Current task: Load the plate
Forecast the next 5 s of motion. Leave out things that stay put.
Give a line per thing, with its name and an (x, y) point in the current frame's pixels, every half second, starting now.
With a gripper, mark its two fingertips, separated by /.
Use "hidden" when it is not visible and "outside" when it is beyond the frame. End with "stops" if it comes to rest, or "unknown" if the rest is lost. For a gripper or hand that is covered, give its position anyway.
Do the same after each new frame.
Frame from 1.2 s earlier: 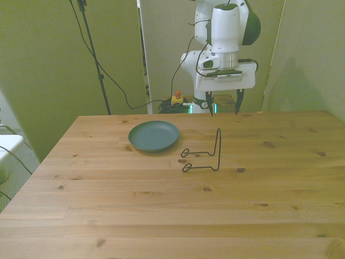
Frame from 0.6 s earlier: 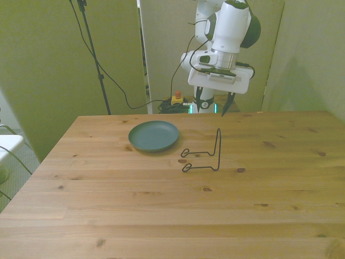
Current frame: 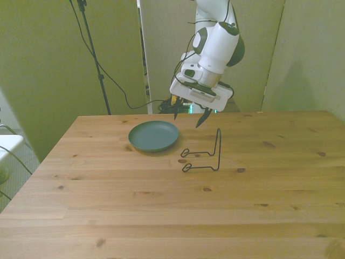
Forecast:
teal plate: (154, 137) (154, 137) (154, 137) (154, 137) (153, 137) (154, 136) (159, 135) (179, 124) (193, 116) (205, 108) (208, 121)
robot gripper: (175, 120)/(196, 128) (171, 130)/(192, 137) (166, 131)/(186, 138) (163, 132)/(181, 139) (166, 134)/(177, 138) (172, 137)/(177, 138) (179, 137)/(182, 139) (199, 119)/(202, 121) (209, 101)/(213, 103) (216, 85)/(222, 86) (215, 95)/(222, 96)

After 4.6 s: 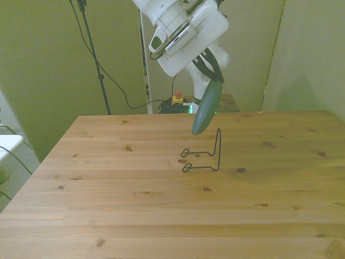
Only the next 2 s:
teal plate: (208, 107) (208, 124) (205, 133) (202, 137) (205, 140)
robot gripper: (217, 82)/(224, 83) (215, 99)/(222, 99) (211, 108)/(217, 109) (207, 113)/(214, 113) (205, 113)/(215, 106)

